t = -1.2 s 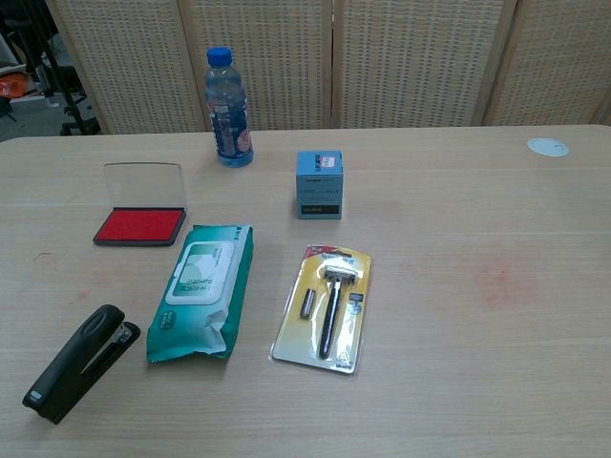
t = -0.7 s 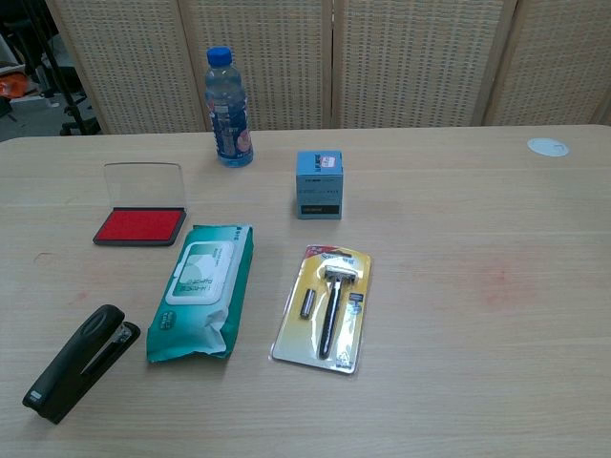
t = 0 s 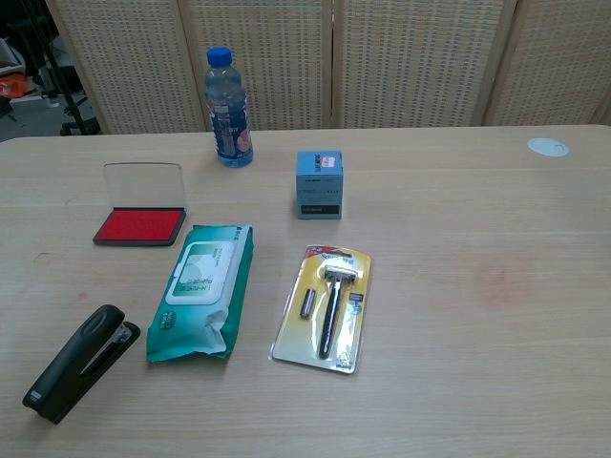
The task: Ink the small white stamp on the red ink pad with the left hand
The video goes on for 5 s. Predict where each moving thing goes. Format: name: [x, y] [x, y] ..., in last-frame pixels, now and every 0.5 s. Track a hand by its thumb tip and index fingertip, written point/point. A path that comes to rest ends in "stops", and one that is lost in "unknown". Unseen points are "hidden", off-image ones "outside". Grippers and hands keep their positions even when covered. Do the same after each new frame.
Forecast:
small white stamp with red base: hidden hidden hidden hidden hidden hidden hidden [98, 173] [126, 194] [133, 208] [136, 213]
left robot hand: outside outside outside outside outside outside outside [86, 163]/[92, 153] [119, 186]/[123, 176] [126, 199]/[131, 189] [127, 208]/[134, 196]

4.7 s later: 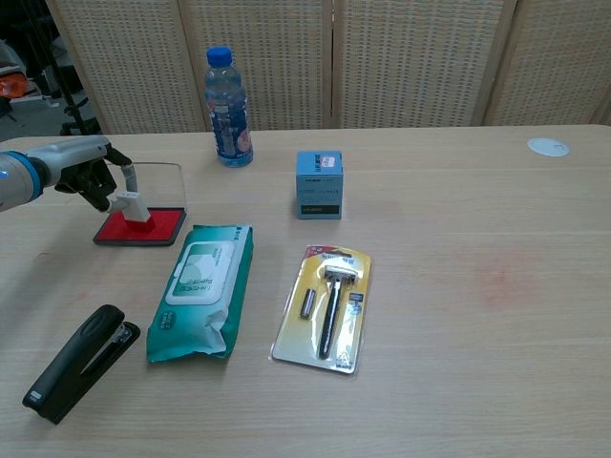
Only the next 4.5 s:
small white stamp with red base: [136, 212] [135, 213] [133, 209] [108, 200] [26, 229] [9, 252] [20, 255] [22, 262] stops
left robot hand: [128, 203]/[134, 194] [127, 211]/[135, 197] [126, 211]/[132, 193] [100, 198]/[106, 183] [19, 227]/[28, 213] [1, 250]/[11, 235] [11, 253]/[20, 238] [11, 260]/[22, 243] [0, 264]/[25, 233] outside

